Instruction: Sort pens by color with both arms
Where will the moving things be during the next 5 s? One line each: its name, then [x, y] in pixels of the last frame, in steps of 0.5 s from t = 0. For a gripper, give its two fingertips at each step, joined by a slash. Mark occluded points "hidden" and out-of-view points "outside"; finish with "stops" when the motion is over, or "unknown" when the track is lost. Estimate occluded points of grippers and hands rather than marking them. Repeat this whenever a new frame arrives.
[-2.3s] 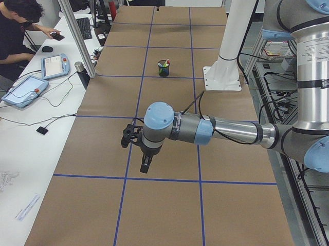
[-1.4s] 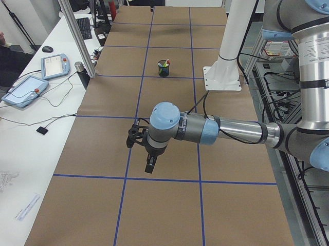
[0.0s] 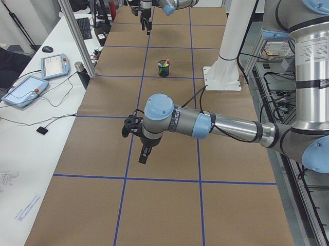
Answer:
robot's left gripper: [143, 160]/[150, 143] [141, 153]/[149, 137] [140, 150]/[148, 134] [140, 150]/[148, 134] [139, 149]/[148, 132] stops
robot's right gripper: [148, 35]/[144, 30] [149, 47]/[145, 43] [154, 59]/[149, 53] [157, 63]/[152, 57] [157, 67]/[153, 62] [158, 67]/[154, 62] [159, 65]/[155, 60] [160, 65]/[156, 60] [160, 66]/[157, 62] stops

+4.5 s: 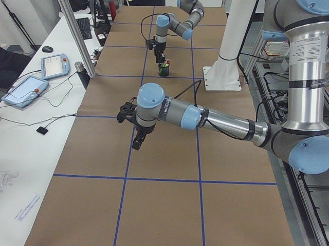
blue pen: [164, 68] [164, 68] [164, 67] [165, 67] [165, 66] [158, 58] [150, 50] hidden hidden hidden [147, 68]
robot's left gripper: [137, 147]/[146, 131] [137, 147]/[146, 131] [137, 147]/[146, 131] [137, 147]/[146, 131] [135, 143]/[144, 128] [132, 127]/[140, 112] [136, 105]/[141, 92] [146, 83]/[149, 70] [149, 73]/[151, 61] [149, 70]/[151, 58] [150, 70]/[152, 58]
robot's right gripper: [159, 66]/[157, 63] [159, 66]/[157, 64] [159, 66]/[157, 64] [159, 66]/[158, 65] [159, 64]/[158, 63] [154, 54]/[153, 53] [145, 44]/[145, 43] [137, 44]/[137, 43] [138, 50]/[138, 49] [143, 58]/[143, 57] [142, 60]/[142, 58]

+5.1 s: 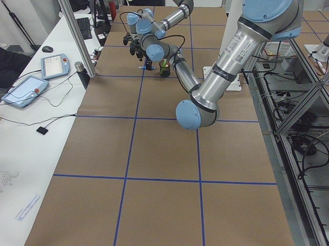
robot's left gripper: [150, 70]/[152, 58] [157, 70]/[158, 58] [160, 70]/[161, 59] [164, 67]/[162, 56] [166, 69]/[163, 58] [167, 69]/[165, 60] [170, 68]/[168, 59] [171, 67]/[169, 60] [170, 67]/[169, 62] stops
robot's right gripper: [141, 60]/[142, 57] [135, 52]/[136, 46] [134, 43]/[134, 37] [135, 40]/[135, 34] stops

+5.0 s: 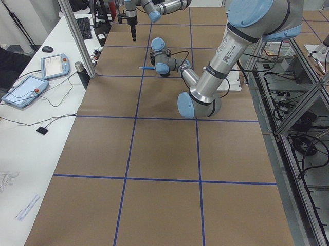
white marker with red cap: hidden hidden hidden hidden hidden [135, 55] [138, 59] [140, 62] [143, 65] [145, 68] [147, 70]
robot's left gripper: [170, 65]/[170, 63] [170, 62]/[170, 60] [165, 55]/[164, 53] [156, 49]/[155, 47] [142, 49]/[142, 47] [134, 57]/[134, 54] [139, 61]/[138, 59] [142, 61]/[142, 59] [144, 63]/[144, 60] [146, 64]/[145, 55] [136, 62]/[136, 51]
robot's right gripper: [135, 40]/[134, 34] [135, 41]/[134, 34] [135, 41]/[134, 34] [136, 41]/[135, 35] [140, 42]/[139, 36] [142, 40]/[142, 35] [142, 40]/[142, 35] [142, 41]/[142, 35] [142, 41]/[142, 35] [142, 41]/[142, 35] [143, 43]/[143, 38]

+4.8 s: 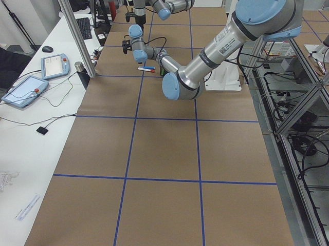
robot's left gripper: [140, 62]/[140, 51] [131, 65]/[131, 53] [125, 69]/[125, 56] [123, 72]/[123, 59] stops
robot's right gripper: [142, 41]/[142, 35] [146, 48]/[146, 44] [154, 52]/[152, 48] [160, 56]/[159, 52] [159, 54]/[159, 51] [157, 56]/[157, 53] [157, 56]/[158, 54] [159, 56]/[160, 55] [162, 58]/[163, 56] [164, 61]/[165, 59] [164, 60]/[165, 59]

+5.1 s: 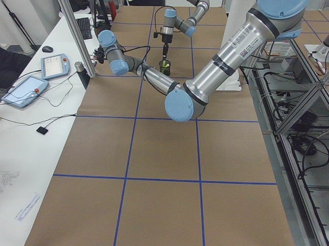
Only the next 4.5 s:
green pen: [164, 66] [164, 66] [164, 66] [164, 66] [164, 66] [164, 66] [164, 66] [163, 64] [162, 62] [161, 57]
robot's right gripper: [164, 60]/[164, 59] [163, 60]/[163, 58] [164, 61]/[165, 60] [164, 61]/[165, 60] [164, 61]/[165, 60] [164, 60]/[165, 60] [164, 60]/[164, 60] [164, 60]/[164, 60] [162, 57]/[162, 56] [162, 52]/[162, 51]

